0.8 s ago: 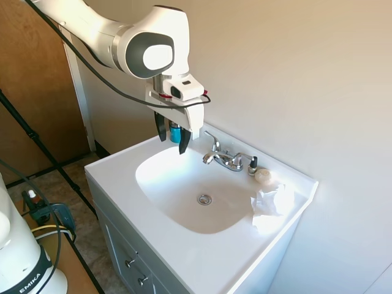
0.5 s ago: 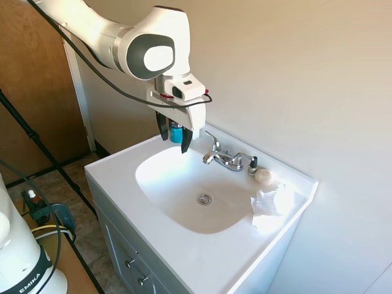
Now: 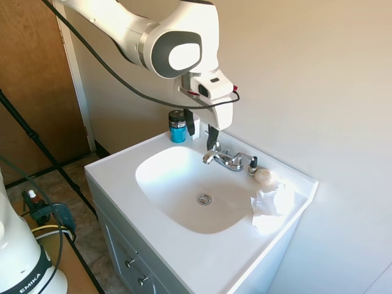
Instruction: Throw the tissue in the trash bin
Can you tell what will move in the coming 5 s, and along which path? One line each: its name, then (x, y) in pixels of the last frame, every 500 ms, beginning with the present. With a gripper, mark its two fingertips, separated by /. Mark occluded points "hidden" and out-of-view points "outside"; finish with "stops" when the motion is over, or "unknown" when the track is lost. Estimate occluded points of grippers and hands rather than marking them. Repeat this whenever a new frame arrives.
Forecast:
crumpled white tissue: (271, 207) (271, 207) (271, 207) (272, 208) (273, 206) (274, 204) (273, 197) (269, 167) (237, 117) (177, 80) (139, 87)
gripper: (214, 148)/(197, 134) (251, 175)/(236, 157) (266, 193)/(255, 174) (276, 200)/(266, 181) (280, 205)/(271, 187) (277, 200)/(272, 191) (274, 195)/(272, 192) (280, 166)/(280, 166) (247, 100)/(247, 100) (176, 68)/(176, 68) (135, 76)/(135, 76)

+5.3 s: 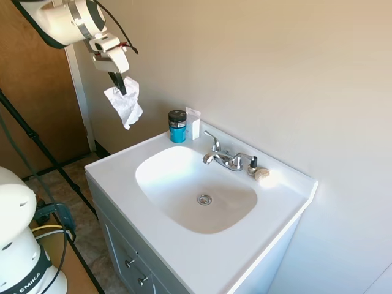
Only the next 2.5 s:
crumpled white tissue: (125, 102) (127, 124) (123, 134) hidden hidden hidden
gripper: (124, 92)/(124, 92) (127, 117)/(127, 117) (125, 128)/(125, 128) (126, 128)/(125, 128) (127, 126)/(122, 125) (138, 104)/(130, 103)

